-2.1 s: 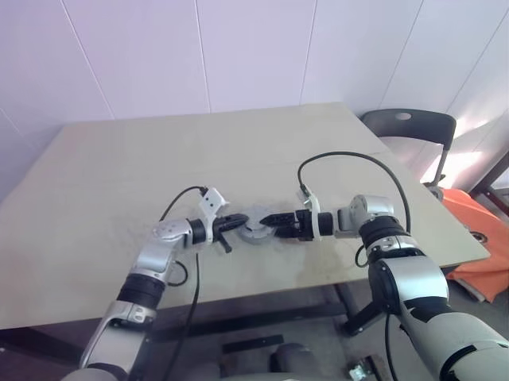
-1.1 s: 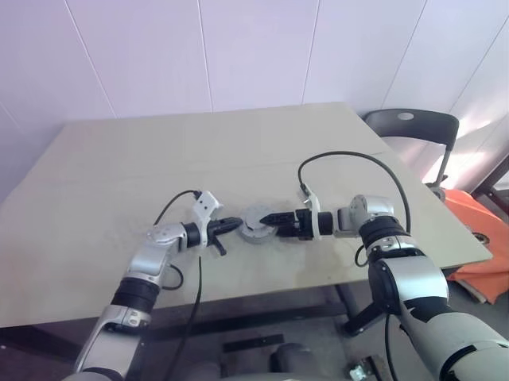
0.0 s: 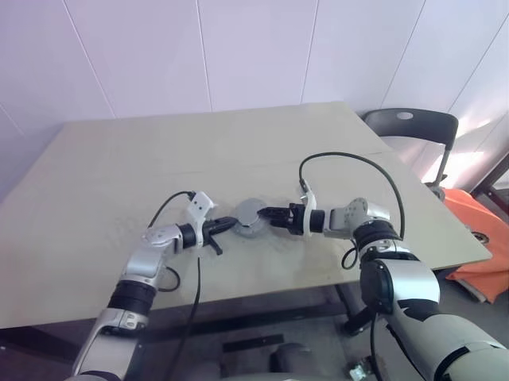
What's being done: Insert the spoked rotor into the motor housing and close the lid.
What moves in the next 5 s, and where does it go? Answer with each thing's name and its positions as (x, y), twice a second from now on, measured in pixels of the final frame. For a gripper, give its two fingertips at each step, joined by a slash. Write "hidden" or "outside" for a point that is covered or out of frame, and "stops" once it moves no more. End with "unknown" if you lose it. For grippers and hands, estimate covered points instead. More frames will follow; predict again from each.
round grey motor housing with lid: (251, 217) (244, 219) (238, 221) (227, 211) (223, 193) (219, 186) (221, 187) (223, 187) (225, 186) stops
left gripper: (238, 220)/(233, 225) (219, 209)/(215, 214) (196, 195)/(192, 200) (173, 201)/(168, 208) (172, 204)/(167, 212) (176, 195)/(172, 207) (188, 183)/(185, 197) (210, 181)/(206, 196) (221, 178)/(216, 195) (221, 174)/(216, 192) (220, 172)/(216, 190)
right gripper: (257, 212)/(262, 221) (252, 214)/(256, 224) (246, 216)/(249, 227) (236, 206)/(237, 219) (233, 188)/(234, 203) (230, 181)/(231, 196) (230, 182)/(231, 197) (232, 182)/(233, 197) (234, 180)/(235, 195) stops

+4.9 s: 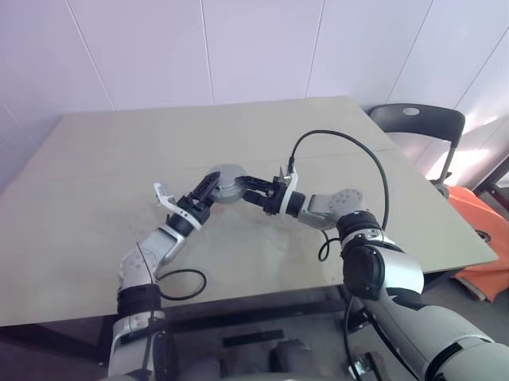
round grey motor housing with lid: (227, 183) (226, 183) (227, 183) (227, 186) (169, 179) (113, 168) (107, 200) (102, 204) (102, 210) stops
left gripper: (220, 171)/(216, 190) (220, 174)/(216, 190) (220, 175)/(216, 190) (221, 175)/(216, 191) (159, 168)/(159, 186) (104, 156)/(105, 174) (99, 188)/(99, 203) (95, 194)/(95, 209) (88, 200)/(88, 217) (115, 200)/(122, 217) (151, 194)/(169, 212)
right gripper: (235, 179)/(236, 194) (235, 178)/(236, 193) (235, 178)/(237, 193) (232, 179)/(239, 198) (235, 183)/(240, 199) (232, 187)/(238, 203) (234, 187)/(239, 203) (234, 188)/(240, 204) (233, 189)/(239, 204) (236, 183)/(237, 197) (240, 175)/(234, 188)

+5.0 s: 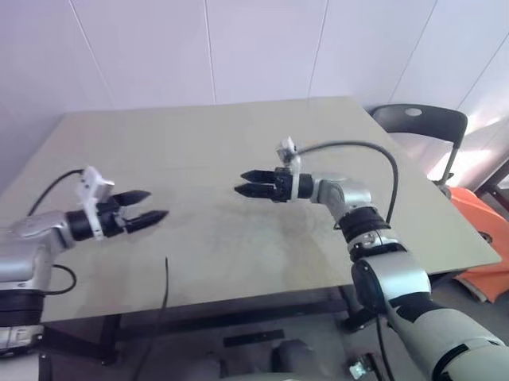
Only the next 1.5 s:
round grey motor housing with lid: (104, 209) (113, 207) (118, 206) (118, 206)
left gripper: (151, 194)/(169, 212) (184, 194)/(196, 219) (208, 196)/(216, 225) (206, 194)/(215, 222)
right gripper: (240, 175)/(234, 188) (253, 189)/(254, 213) (264, 199)/(270, 227) (260, 194)/(266, 223)

